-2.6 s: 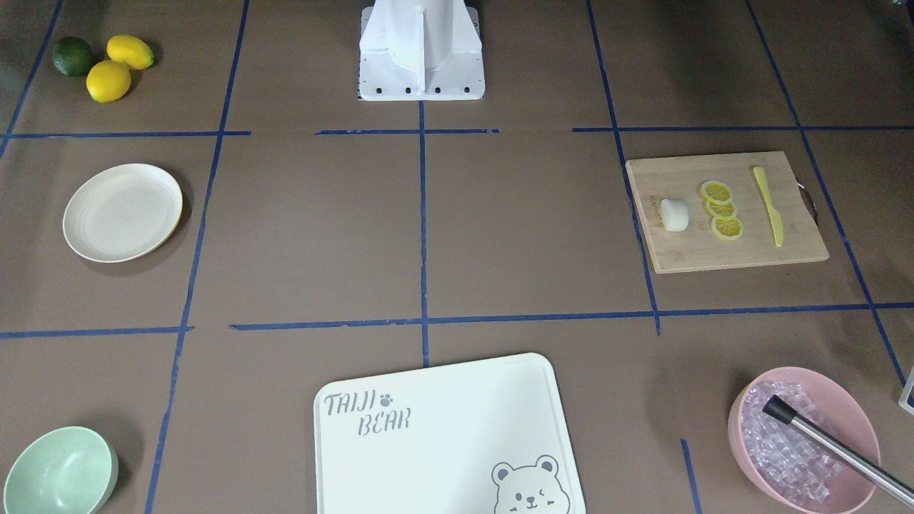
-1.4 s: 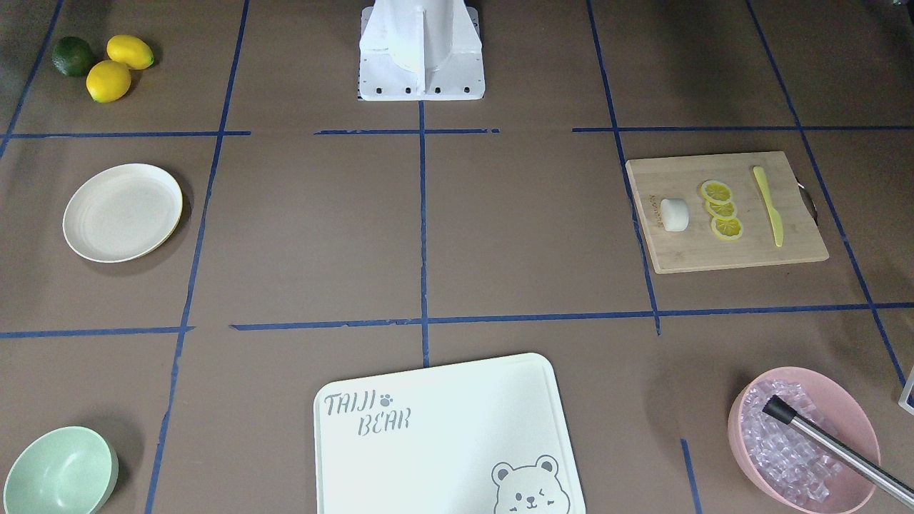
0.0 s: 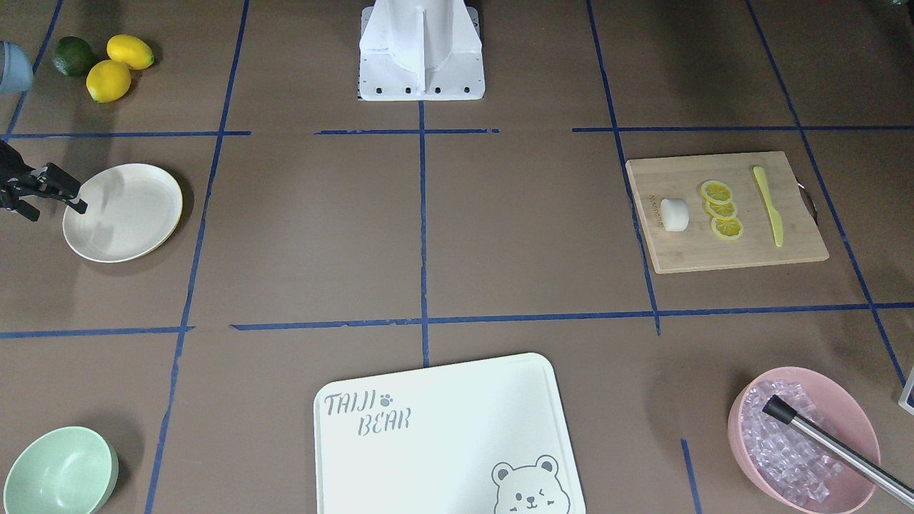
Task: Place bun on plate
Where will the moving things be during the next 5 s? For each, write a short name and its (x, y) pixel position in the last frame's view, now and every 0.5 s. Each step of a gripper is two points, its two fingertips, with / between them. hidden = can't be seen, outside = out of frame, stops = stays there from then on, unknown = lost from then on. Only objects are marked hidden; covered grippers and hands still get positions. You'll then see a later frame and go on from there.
round white plate: (123, 213) (129, 208) (136, 204) (238, 212) (340, 220) (426, 226) (434, 223) stops
robot's right gripper: (84, 211)/(38, 218) (96, 211)/(63, 217) (95, 213)/(87, 215) (158, 228)/(156, 229) (289, 234)/(287, 234) (377, 224)/(375, 224) (384, 222)/(382, 223) (384, 228)/(363, 231) (317, 261)/(266, 261) (154, 291)/(86, 298) outside

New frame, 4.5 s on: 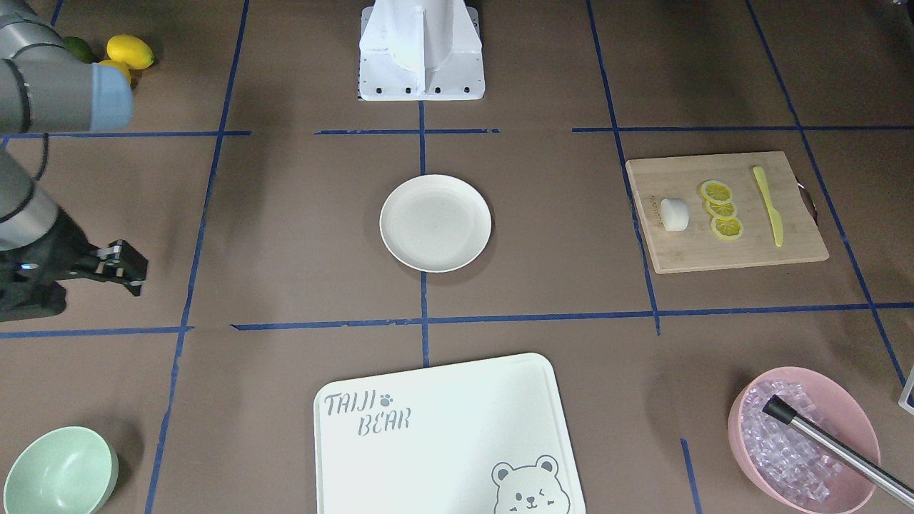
small white bun: (674, 214) (674, 214) (674, 214) (674, 214) (674, 214) (674, 215) (675, 215) (675, 216) (644, 213) (610, 209) (576, 206)
robot's left gripper: outside outside outside/(871, 169) (786, 177)/(736, 178) (717, 194)/(669, 196) (706, 223)/(660, 222) (702, 222)/(658, 221) (689, 221)/(657, 220) (675, 215)/(654, 215) (650, 201)/(636, 201) (588, 203)/(573, 203)
robot's right gripper: (138, 291)/(69, 299) outside outside outside stops

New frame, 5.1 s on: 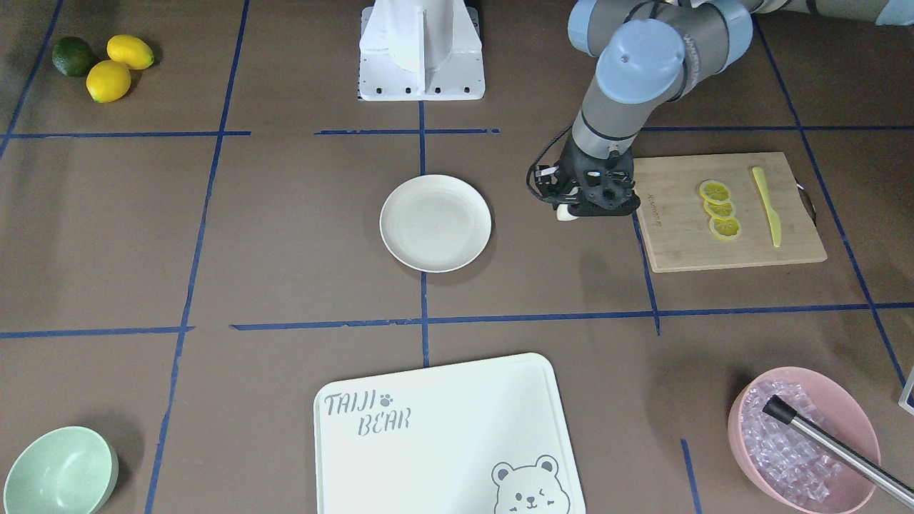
small white bun: (568, 206) hidden hidden hidden hidden (427, 221) stops
robot's left gripper: (572, 205)/(556, 205) (491, 216)/(474, 217) (441, 224)/(425, 225) (439, 221)/(415, 223) (448, 217)/(404, 219) (503, 215)/(453, 214) (669, 224)/(615, 214) (882, 222)/(822, 214) outside outside outside

